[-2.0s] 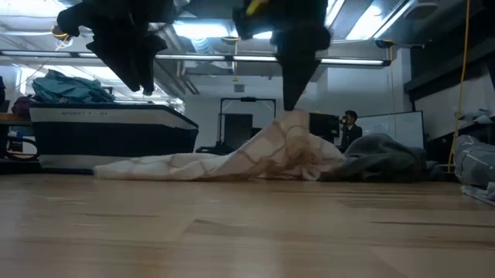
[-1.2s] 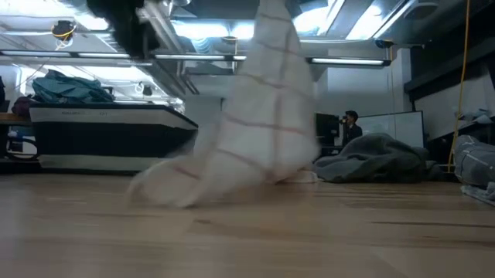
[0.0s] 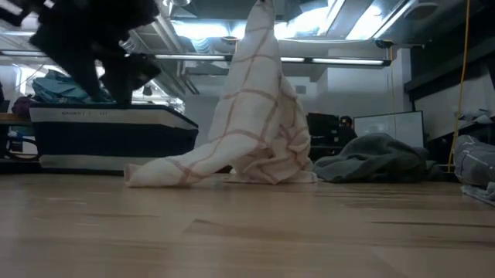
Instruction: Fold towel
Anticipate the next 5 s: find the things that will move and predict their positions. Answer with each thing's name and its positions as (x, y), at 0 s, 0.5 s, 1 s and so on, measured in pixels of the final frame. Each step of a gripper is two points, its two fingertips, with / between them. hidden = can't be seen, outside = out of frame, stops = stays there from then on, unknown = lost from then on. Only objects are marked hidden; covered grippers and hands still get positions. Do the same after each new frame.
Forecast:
white towel with red checks: (249, 123) (249, 123) (248, 122) (250, 122) (248, 119) (245, 98) (244, 78) (205, 90) (166, 102) (159, 107) (144, 99)
left gripper: (98, 100)/(125, 108) (97, 134)/(133, 131) (111, 188)/(144, 177) (128, 188)/(152, 178) (133, 169)/(138, 165) (121, 114)/(125, 111) outside outside outside outside outside

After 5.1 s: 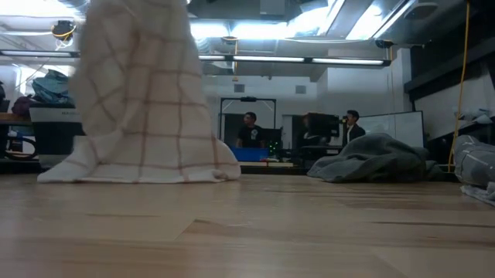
white towel with red checks: (141, 97) (121, 93) (119, 92) (116, 91) (112, 90) (112, 91) (115, 92) (119, 93) (122, 93) stops
right gripper: outside (125, 2)/(131, 0) (111, 10)/(118, 0) (88, 17)/(96, 0) (55, 22)/(66, 0) (47, 29)/(52, 4) (70, 39)/(63, 13) (93, 44)/(86, 22) (109, 40)/(104, 21) (118, 36)/(114, 13) (122, 37)/(120, 15)

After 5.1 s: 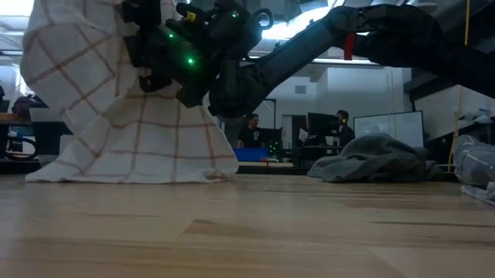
white towel with red checks: (124, 92) (128, 90) (141, 91) (157, 91) (150, 90) (144, 90) (182, 82) (231, 73) (258, 70) (252, 71) (220, 72)
right gripper: (123, 37)/(121, 15) (133, 24)/(132, 11) (151, 4)/(150, 0) outside outside outside outside outside outside outside outside

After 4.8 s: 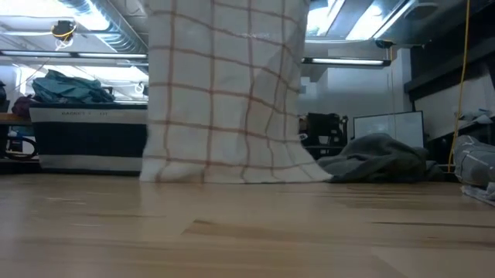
white towel with red checks: (226, 74) (220, 69) (215, 67) (197, 72) (201, 73) (172, 73) (169, 74) (176, 75) (187, 76) (212, 80) (227, 97)

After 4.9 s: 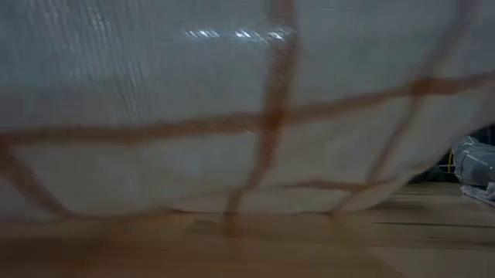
white towel with red checks: (224, 89) (240, 127) (244, 133) (239, 131) (227, 132) (214, 133) (206, 132) (212, 125) (193, 135) (191, 133) (186, 131)

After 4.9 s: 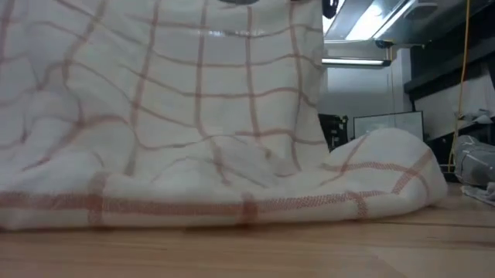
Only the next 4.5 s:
white towel with red checks: (186, 131) (186, 128) (190, 129) (192, 128) (197, 134) (207, 148) (219, 167) (227, 178) (226, 181) (228, 189)
right gripper: (291, 1)/(295, 0) (288, 29)/(292, 27) (293, 34)/(297, 32) (316, 16)/(320, 15) (343, 54)/(340, 50) (377, 95)/(373, 90) (393, 95)/(372, 90) (433, 104)/(402, 100) (485, 131)/(460, 122) (492, 144)/(471, 131)

